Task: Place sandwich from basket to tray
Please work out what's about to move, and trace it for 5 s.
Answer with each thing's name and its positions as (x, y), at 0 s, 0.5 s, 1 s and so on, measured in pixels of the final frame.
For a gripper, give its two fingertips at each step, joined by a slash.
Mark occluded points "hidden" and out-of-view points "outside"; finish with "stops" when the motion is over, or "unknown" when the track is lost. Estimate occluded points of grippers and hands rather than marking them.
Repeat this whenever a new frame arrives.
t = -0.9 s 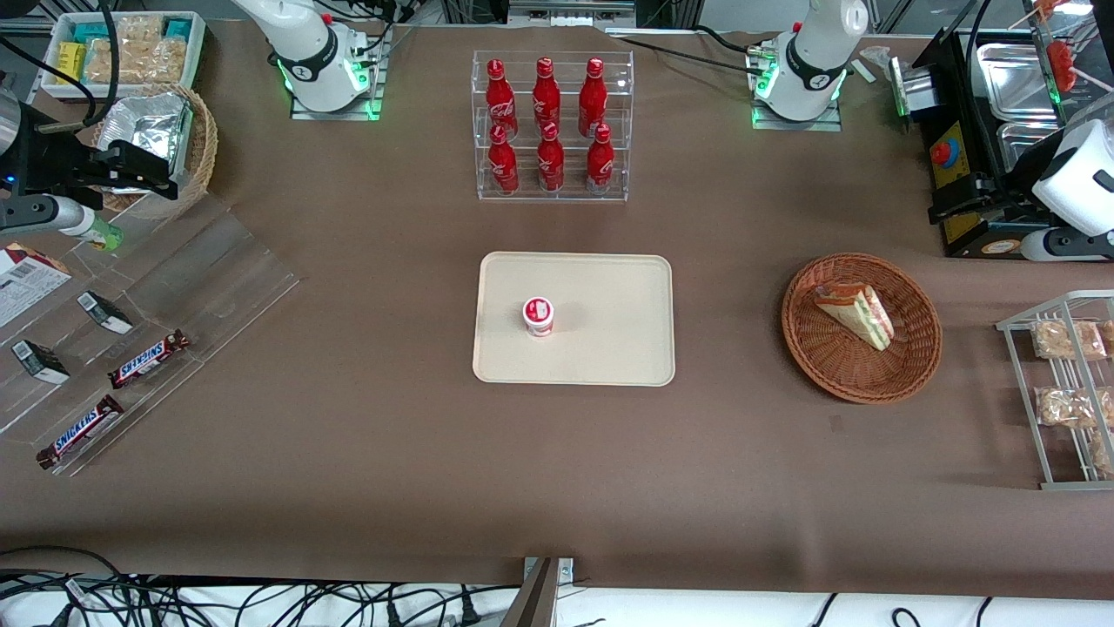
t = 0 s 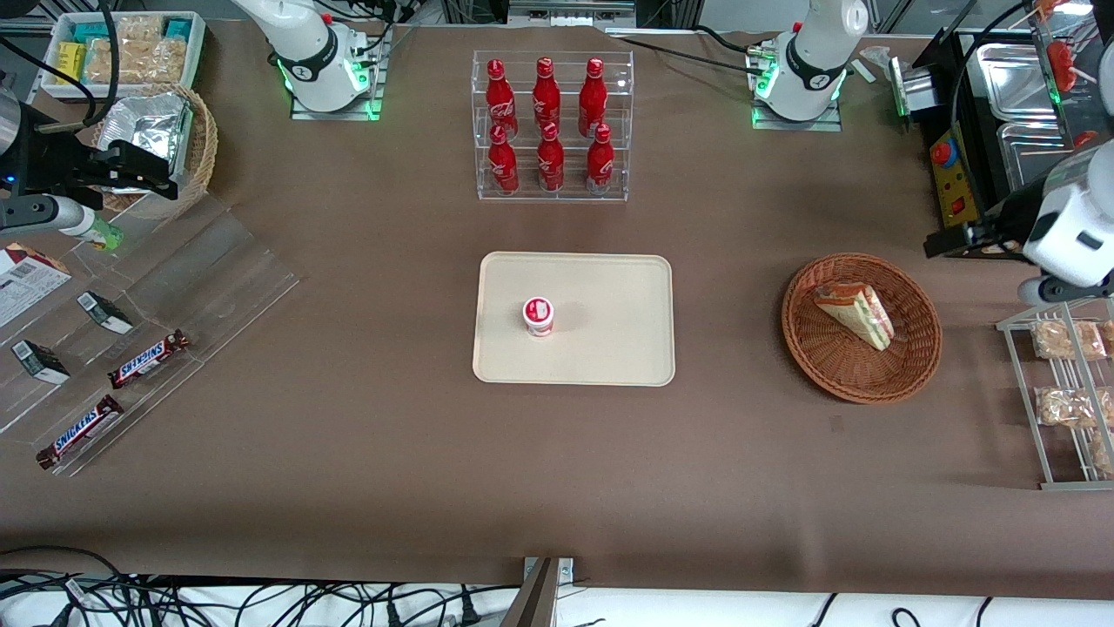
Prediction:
wrapped triangular sandwich: (856, 313) (856, 313) (856, 313) (856, 313) (856, 313) (862, 316) (855, 312) (826, 301) (785, 293) (706, 295) (648, 299)
gripper: (929, 249)/(993, 236) (906, 297)/(954, 268) (878, 318)/(914, 284) (853, 319)/(885, 288) (849, 319)/(874, 294) (856, 313)/(866, 303) (886, 306)/(894, 301) (880, 286)/(890, 283) (776, 266)/(787, 266) (686, 258)/(697, 260) (638, 278)/(647, 279)

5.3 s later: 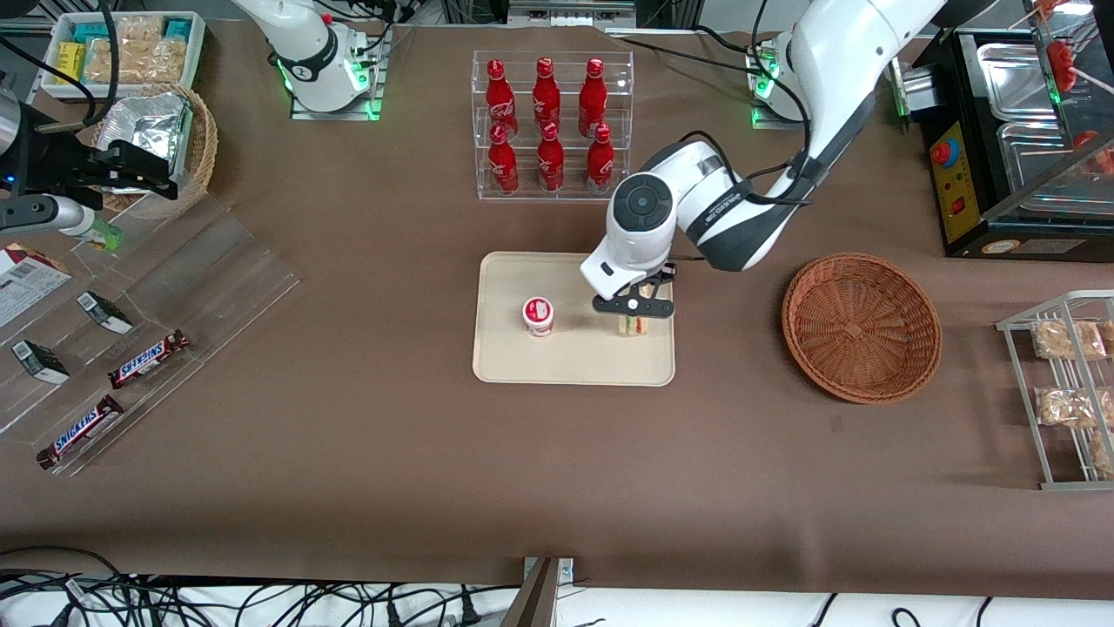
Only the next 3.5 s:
gripper: (629, 284)/(638, 285) (623, 288)/(632, 289) (624, 293)/(638, 294) (606, 301)/(650, 300) (649, 333)/(703, 322) (733, 340)/(788, 317) (807, 316)/(869, 297) (902, 267)/(971, 257)

